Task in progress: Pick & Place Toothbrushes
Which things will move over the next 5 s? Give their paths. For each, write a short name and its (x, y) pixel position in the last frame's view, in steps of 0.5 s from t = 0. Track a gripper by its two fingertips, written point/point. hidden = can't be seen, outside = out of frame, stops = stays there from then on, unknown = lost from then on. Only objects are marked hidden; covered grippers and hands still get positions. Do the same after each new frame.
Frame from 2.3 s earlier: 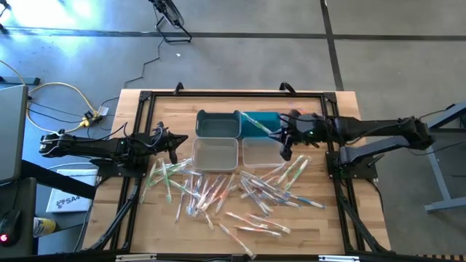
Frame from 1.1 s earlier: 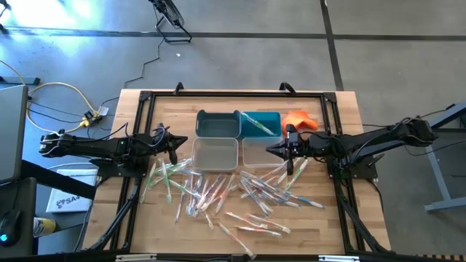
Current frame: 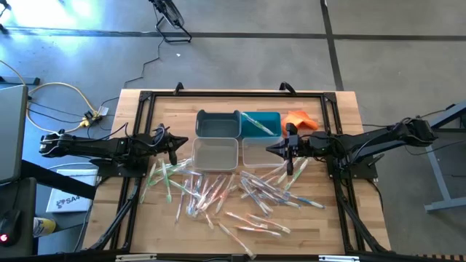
robot's right gripper: (266, 149)/(266, 149) (266, 147)/(266, 147) (266, 150)/(266, 150) (259, 167)/(259, 167) (261, 173)/(262, 172) (268, 179)/(269, 174) (273, 182)/(273, 178) (274, 181)/(275, 177) (270, 181)/(271, 176) stops

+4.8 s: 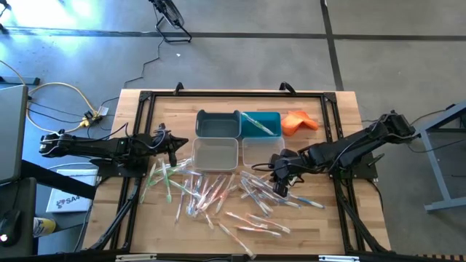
wrapped purple toothbrush: (267, 191) (267, 191) (267, 191) (267, 191) (266, 191) (265, 190) (264, 188) (261, 184) (260, 174) (260, 162) (261, 151)
robot's right gripper: (270, 181)/(271, 176) (270, 191)/(271, 186) (269, 200)/(271, 195) (270, 201)/(271, 196) (269, 199)/(271, 194) (270, 197)/(271, 194) (270, 196)/(270, 195) (272, 190)/(272, 190) (275, 173)/(275, 173) (274, 156)/(274, 155) (274, 150)/(274, 150)

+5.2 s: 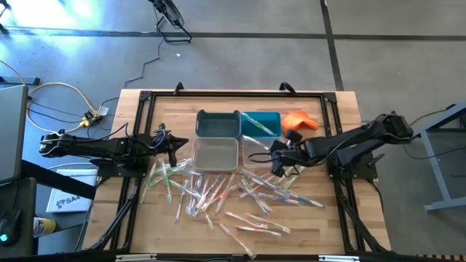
robot's right gripper: (273, 151)/(273, 151) (272, 156)/(272, 156) (271, 154)/(272, 153) (268, 158)/(270, 154) (263, 166)/(264, 163) (267, 178)/(267, 175) (268, 181)/(268, 178) (263, 147)/(264, 144) (261, 138)/(263, 135) (259, 136)/(261, 133) (254, 133)/(257, 131)

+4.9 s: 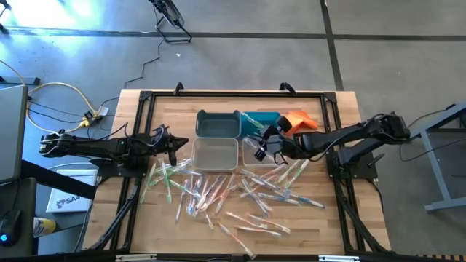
robot's right gripper: (255, 133)/(257, 130) (252, 138)/(254, 136) (252, 137)/(254, 135) (263, 143)/(264, 143) (294, 173)/(294, 173) (312, 183)/(312, 183) (315, 187)/(316, 187) (318, 195)/(322, 190) (313, 199)/(317, 191) (310, 203)/(314, 195) (310, 204)/(313, 196)

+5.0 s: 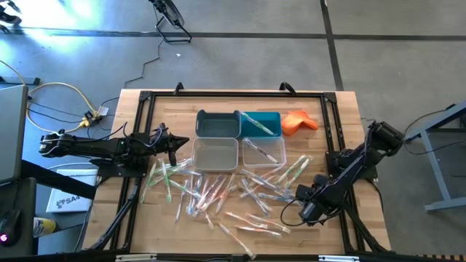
wrapped blue toothbrush: (306, 201) (306, 200) (304, 198) (303, 195) (296, 187) (276, 177) (265, 154) (267, 131) (259, 130) (252, 129) (251, 129)
robot's right gripper: (310, 204)/(313, 196) (310, 204)/(311, 201) (311, 203)/(311, 202) (313, 202)/(313, 201) (306, 196)/(307, 195) (281, 186)/(282, 185) (265, 154)/(266, 153) (265, 131)/(265, 130) (253, 128)/(254, 127) (248, 129)/(249, 128) (246, 130)/(247, 129)

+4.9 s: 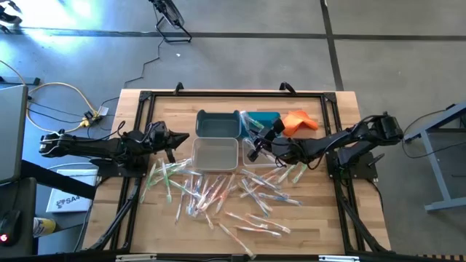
robot's left gripper: (190, 135)/(190, 135) (188, 130)/(189, 135) (189, 131)/(190, 139) (207, 132)/(209, 140) (221, 123)/(222, 130) (229, 124)/(229, 131) (229, 125)/(229, 132) (242, 125)/(243, 133) (245, 125)/(246, 133) stops

